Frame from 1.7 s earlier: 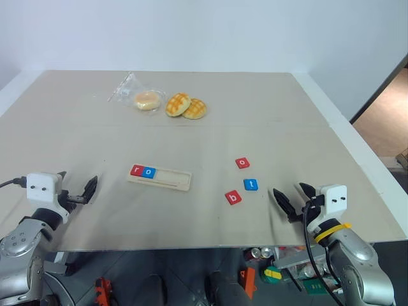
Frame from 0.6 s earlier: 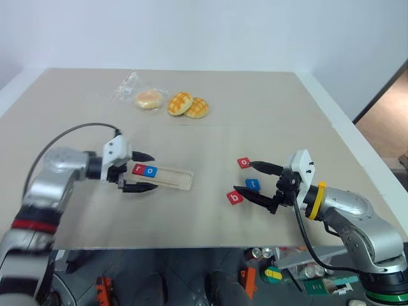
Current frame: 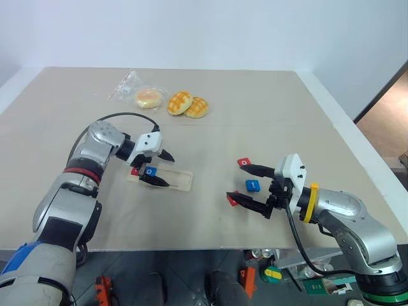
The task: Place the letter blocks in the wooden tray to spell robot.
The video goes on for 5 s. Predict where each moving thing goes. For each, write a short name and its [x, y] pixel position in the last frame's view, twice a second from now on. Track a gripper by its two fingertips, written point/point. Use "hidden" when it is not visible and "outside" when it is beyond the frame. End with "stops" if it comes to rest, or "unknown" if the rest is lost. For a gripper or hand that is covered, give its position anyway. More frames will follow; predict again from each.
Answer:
wooden tray: [161, 177] [159, 178] [161, 179] [174, 183] [187, 189] stops
red letter r block: [138, 170] [137, 172] [138, 173] [150, 178] [162, 185] stops
blue letter o block: [150, 171] [152, 173] [154, 175] [166, 179] [178, 186] stops
left gripper: [175, 161]/[170, 185] [174, 166]/[169, 189] [175, 170]/[171, 191] [186, 172]/[186, 194] [198, 177]/[200, 200] [197, 178]/[197, 202] [197, 180]/[200, 205] [193, 182]/[203, 207] [189, 181]/[203, 206] [188, 185]/[200, 214] [187, 189]/[196, 222]
right gripper: [239, 167]/[226, 193] [239, 171]/[226, 197] [239, 173]/[225, 199] [236, 171]/[223, 198] [234, 170]/[221, 197] [234, 171]/[223, 198] [235, 174]/[228, 203] [232, 181]/[231, 210] [229, 185]/[227, 212] [228, 190]/[226, 211] [228, 195]/[225, 211]

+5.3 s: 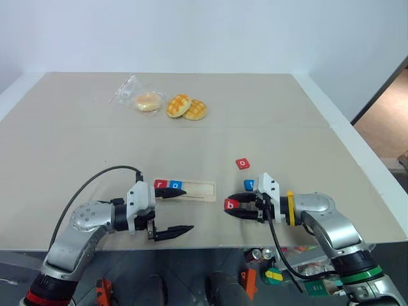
red letter b block: [231, 205] [219, 189] [198, 187] [189, 188] [186, 188] stops
red letter o block: [243, 163] [241, 163] [243, 164] [243, 164] [243, 164] [243, 164] [243, 164] [244, 164] [246, 165] [244, 165] [251, 180]
blue letter t block: [251, 185] hidden hidden hidden hidden hidden hidden hidden [254, 188] [251, 190] [252, 196]
left gripper: [187, 192]/[194, 226] [178, 187]/[190, 215] [165, 183]/[183, 205] [162, 181]/[182, 202] [163, 178]/[183, 200] [165, 178]/[185, 200] [164, 178]/[184, 200] [168, 177]/[185, 200] [173, 176]/[189, 203] [180, 175]/[197, 202] [184, 176]/[200, 204]
right gripper: [228, 198]/[224, 210] [216, 182]/[212, 194] [195, 180]/[193, 193] [186, 181]/[184, 194] [182, 182]/[180, 194] [180, 180]/[178, 193] [180, 180]/[178, 193] [199, 158]/[191, 180] [228, 139]/[214, 155] [240, 153]/[230, 165] [254, 175]/[244, 180]

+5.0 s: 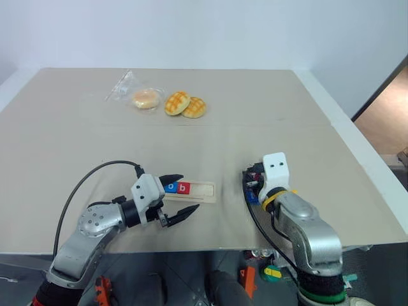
red letter o block: [251, 180] [256, 204] [257, 202] [255, 202] [251, 200] [247, 199] [245, 200] stops
blue letter t block: [252, 196] [249, 194] [249, 194] [248, 192] [246, 189] [245, 187] stops
left gripper: [184, 176]/[200, 204] [183, 180]/[198, 208] [182, 182]/[196, 210] [180, 183]/[194, 211] [179, 184]/[193, 212] [179, 185]/[193, 213] [179, 186]/[193, 215] [179, 186]/[193, 215] [178, 185]/[192, 214] [178, 185]/[192, 213] [185, 191]/[197, 222]
right gripper: [254, 175]/[244, 180] [258, 196]/[244, 198] [258, 194]/[244, 196] [256, 193]/[242, 197] [251, 189]/[236, 195] [252, 185]/[235, 193] [265, 178]/[247, 196] [248, 186]/[243, 212] [244, 189]/[241, 218] [245, 193]/[242, 221] [242, 193]/[239, 220]

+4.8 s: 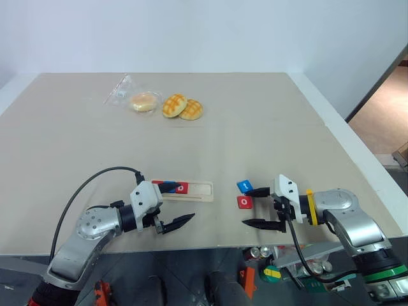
red letter o block: [245, 202] [245, 202] [243, 207] [241, 212] [216, 196] [197, 186] [195, 187] [195, 186] [196, 186] [195, 187] [193, 188]
left gripper: [181, 184]/[195, 214] [192, 201]/[200, 236] [192, 200]/[200, 235] [193, 199]/[200, 234] [180, 184]/[193, 211] [169, 177]/[188, 198] [168, 178]/[186, 199] [167, 178]/[186, 200] stops
right gripper: [244, 193]/[242, 221] [238, 192]/[235, 219] [240, 198]/[230, 222] [242, 204]/[231, 220] [217, 190]/[210, 201] [196, 179]/[193, 193] [193, 180]/[190, 194] [193, 179]/[190, 193] [194, 179]/[191, 193] [193, 180]/[190, 194] [192, 182]/[189, 195]

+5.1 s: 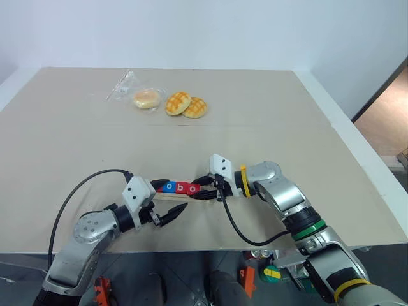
blue letter t block: hidden hidden hidden hidden hidden hidden [247, 184] [246, 186] [245, 188] [243, 189] [238, 190]
left gripper: [170, 180]/[188, 203] [170, 180]/[188, 203] [169, 181]/[187, 203] [170, 182]/[189, 204] [173, 183]/[191, 206] [177, 184]/[193, 208] [180, 184]/[196, 210] [183, 189]/[196, 218] [187, 195]/[198, 226] [189, 198]/[199, 230] [190, 199]/[199, 231]
right gripper: [191, 183]/[189, 196] [191, 180]/[188, 194] [192, 180]/[189, 194] [192, 177]/[190, 201] [207, 175]/[203, 199] [230, 173]/[223, 190] [254, 170]/[243, 182] [248, 176]/[238, 195] [243, 180]/[236, 203] [241, 182]/[233, 203] [237, 183]/[229, 196]

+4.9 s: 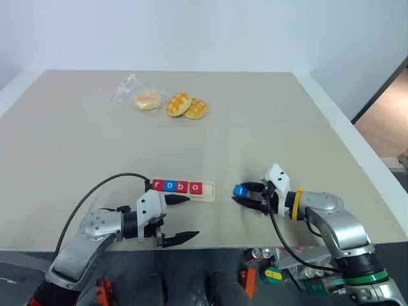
red letter r block: [157, 185] [157, 185] [157, 185] [157, 185] [157, 185] [158, 192] [160, 197] stops
blue letter o block: [170, 185] [170, 185] [170, 185] [169, 185] [169, 185] [170, 190] [171, 193] stops
blue letter t block: [241, 191] [228, 183] [215, 183] [210, 188] [208, 188] [207, 186] [207, 184] stops
left gripper: [191, 199]/[200, 231] [189, 197]/[198, 229] [186, 196]/[197, 226] [184, 197]/[196, 227] [183, 198]/[195, 228] [183, 197]/[195, 227] [183, 197]/[195, 227] [184, 194]/[197, 223] [183, 187]/[198, 214] [180, 181]/[196, 207] [178, 178]/[195, 203]
right gripper: [240, 184]/[231, 198] [227, 177]/[221, 190] [215, 177]/[211, 190] [208, 182]/[205, 195] [205, 182]/[203, 195] [202, 179]/[199, 200] [203, 169]/[200, 193] [209, 177]/[208, 189] [210, 188]/[209, 191] [207, 188]/[205, 191] [205, 185]/[203, 189]

